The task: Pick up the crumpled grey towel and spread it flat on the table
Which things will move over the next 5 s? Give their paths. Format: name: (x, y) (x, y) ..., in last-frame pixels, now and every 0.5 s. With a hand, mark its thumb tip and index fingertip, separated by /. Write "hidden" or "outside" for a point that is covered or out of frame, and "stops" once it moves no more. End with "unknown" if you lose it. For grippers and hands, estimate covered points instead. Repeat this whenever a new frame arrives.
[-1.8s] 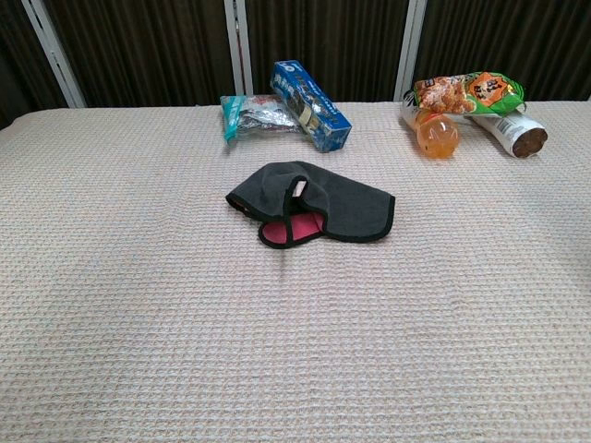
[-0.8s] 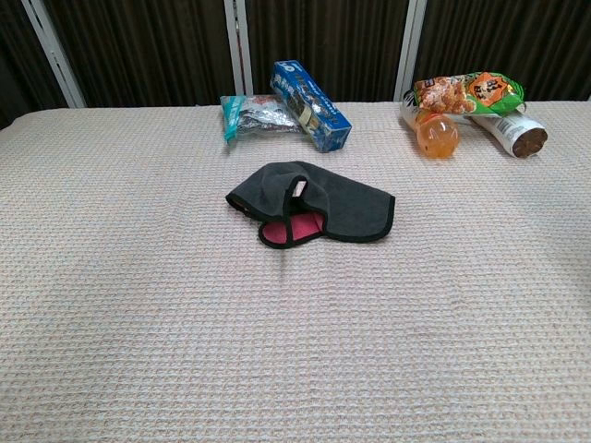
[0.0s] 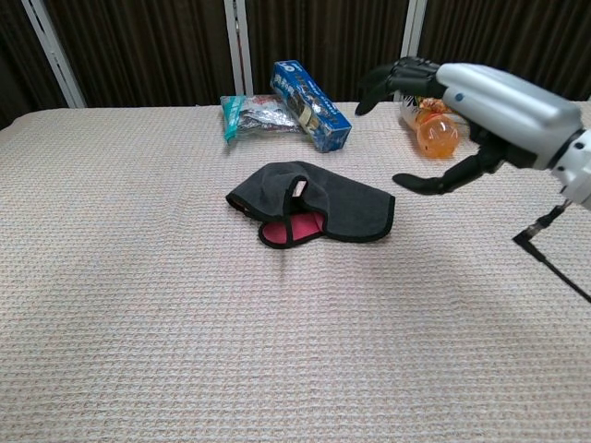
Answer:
grey and pink towel: (313, 202) (313, 202) (313, 202) (311, 202) (311, 202) (311, 202) (311, 202) (309, 194) (310, 168) (337, 142) (348, 106)
right robot hand: (392, 178)/(357, 113) (326, 221)/(300, 174) (295, 224)/(258, 142) (275, 225)/(240, 150) (273, 204)/(249, 159) (271, 186)/(258, 168) (272, 179)/(265, 179) (271, 151)/(263, 148) (298, 61)/(289, 55) outside outside

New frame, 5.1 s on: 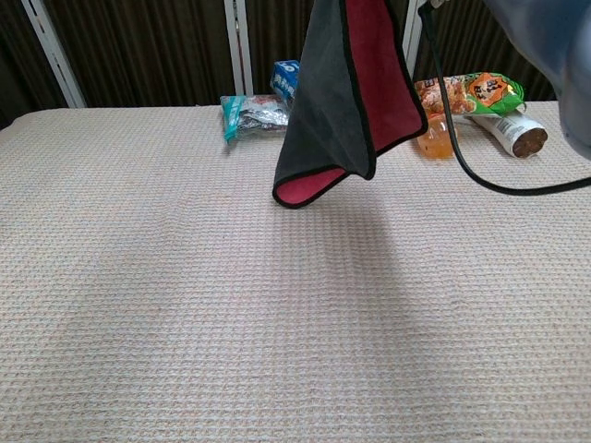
grey and pink towel: (349, 99) (359, 76) (411, 79) (423, 90) (380, 94) (364, 94) (333, 87) (321, 87) (311, 87) (308, 87) (305, 90)
left robot hand: outside outside outside outside (77, 191)/(74, 67) (203, 134)/(191, 23) (235, 128)/(222, 35) (249, 152)/(243, 83) (262, 170)/(257, 117) (266, 164)/(259, 142) (256, 152)/(247, 139)

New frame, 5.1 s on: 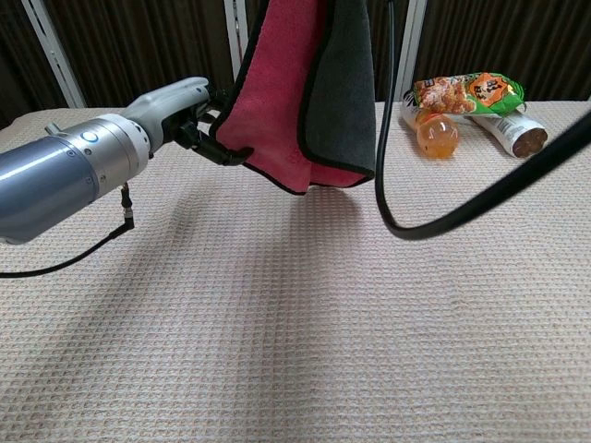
grey and pink towel: (304, 90) (317, 82) (317, 77) (323, 77) (332, 85) (344, 132) (328, 172) (328, 214) (325, 227) (320, 240) (319, 249)
left robot hand: (253, 150)/(244, 137) (224, 55)/(215, 40) (210, 11)/(204, 4) (223, 5)/(218, 0) (255, 11)/(251, 0) (258, 93)/(256, 72) (212, 157)/(206, 127) (188, 219)/(182, 187) (186, 248)/(180, 219) (186, 274)/(181, 246) (189, 291)/(185, 264)
right robot hand: outside outside outside outside outside (433, 48)/(429, 38) (451, 120)/(444, 110) (471, 187)/(463, 181) (474, 211)/(465, 204) (464, 243)/(455, 236) (464, 264)/(455, 257)

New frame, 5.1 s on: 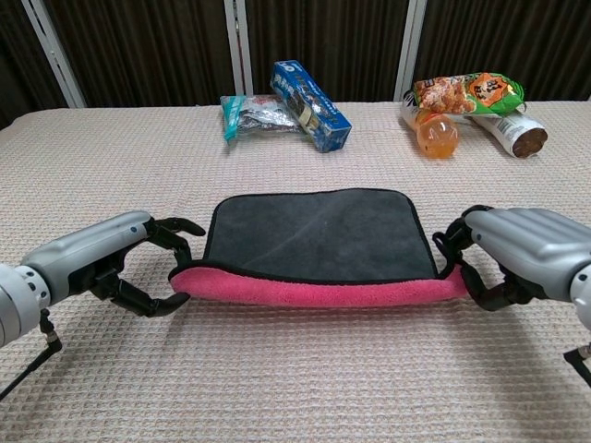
grey and pink towel: (319, 250) (319, 266) stops
left robot hand: (189, 294)/(186, 267) (178, 324)/(195, 273) (156, 300)/(193, 207) (113, 237)/(147, 135) (34, 197)/(54, 74) (0, 182)/(13, 59) (0, 185)/(15, 63) (0, 188)/(17, 67) stops
right robot hand: (464, 268)/(455, 261) (470, 298)/(436, 240) (494, 284)/(454, 202) (519, 236)/(480, 165) (515, 274)/(478, 221) (491, 321)/(461, 267) (473, 334)/(443, 242) (464, 334)/(454, 273) (462, 332)/(465, 309) (471, 334)/(471, 306) (480, 337)/(476, 303)

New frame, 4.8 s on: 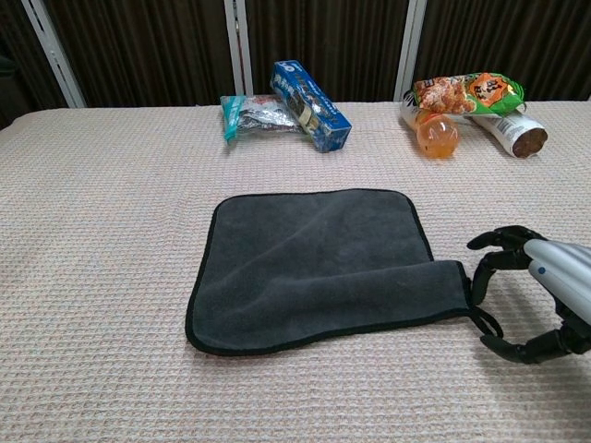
grey and pink towel: (319, 269) (319, 269) (319, 269) (319, 269) (319, 270) (319, 271) (320, 272) (321, 274) (325, 277) (331, 281) (331, 282)
right robot hand: (480, 338)/(476, 304) (480, 335)/(476, 302) (480, 345)/(475, 306) (478, 338)/(474, 310) (480, 327)/(477, 314) (481, 322)/(480, 317) (482, 327)/(481, 321) (487, 338)/(485, 332) (505, 350)/(501, 343) (518, 364)/(514, 356) (519, 377)/(480, 284)

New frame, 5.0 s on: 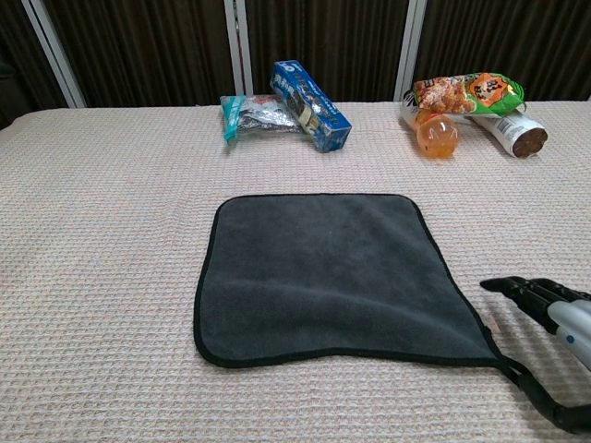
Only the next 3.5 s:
grey and pink towel: (331, 282) (331, 282) (331, 282) (331, 282) (331, 282) (331, 284) (330, 291) (326, 293)
left robot hand: (0, 192)/(16, 72) (1, 204)/(37, 90) (44, 292)/(128, 226) (124, 385)/(208, 322) (170, 414)/(252, 354) (182, 432)/(263, 372) (152, 441)/(239, 387) (139, 441)/(228, 384)
right robot hand: (519, 377)/(480, 284) (546, 337)/(511, 243) (588, 282)/(563, 187) (588, 277)/(563, 183) (589, 283)/(563, 188) (588, 284)/(563, 188) (589, 281)/(567, 184) (589, 281)/(565, 184)

